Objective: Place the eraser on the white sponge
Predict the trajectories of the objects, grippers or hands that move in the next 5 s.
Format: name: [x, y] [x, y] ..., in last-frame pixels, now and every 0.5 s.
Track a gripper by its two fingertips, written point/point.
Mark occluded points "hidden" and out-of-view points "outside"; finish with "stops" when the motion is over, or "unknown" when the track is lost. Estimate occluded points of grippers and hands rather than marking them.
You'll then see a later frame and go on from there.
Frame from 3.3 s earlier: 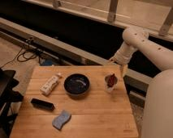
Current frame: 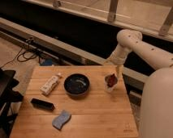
robot's right gripper: [117, 78]/[103, 67] [116, 78]/[102, 67] [115, 79]/[101, 68] [115, 79]/[102, 67] [116, 75]/[100, 63] [100, 71]/[82, 62] [94, 70]/[76, 62] [88, 69]/[69, 62] [82, 68]/[62, 62] [81, 67]/[61, 62] [69, 70]/[48, 70]

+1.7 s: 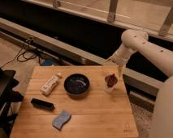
robot's right gripper: [118, 77]/[104, 65] [110, 73]/[93, 63] [95, 71]/[77, 62] [92, 70]/[74, 62] [88, 69]/[69, 62] [81, 67]/[61, 61] [78, 67]/[57, 64] [67, 73]/[47, 74] [62, 79]/[42, 81] [61, 81]/[41, 83] [54, 83]/[34, 86]

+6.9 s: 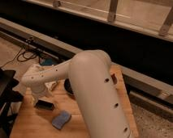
black rectangular eraser: [43, 104] [44, 104] [46, 105] [48, 105] [50, 105] [51, 105] [53, 105] [54, 106] [56, 108] [57, 109] [58, 111]
robot's right gripper: [52, 98]/[34, 108] [52, 99]/[34, 109] [52, 102]/[35, 112] [48, 103]/[39, 108] [44, 102]/[42, 103] [45, 100]/[44, 101] [51, 103]/[49, 104] [54, 105]/[53, 105] [57, 107]/[56, 107] [57, 109]/[56, 110] [57, 111]/[56, 112]

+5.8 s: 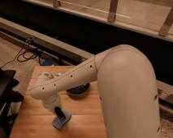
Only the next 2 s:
black rectangular eraser: [59, 114] [59, 114] [62, 116] [62, 117] [61, 117]
robot's right gripper: [60, 110]/[54, 115] [59, 110]/[54, 114] [62, 113]/[55, 118] [67, 111]/[51, 122] [67, 109]/[51, 120]

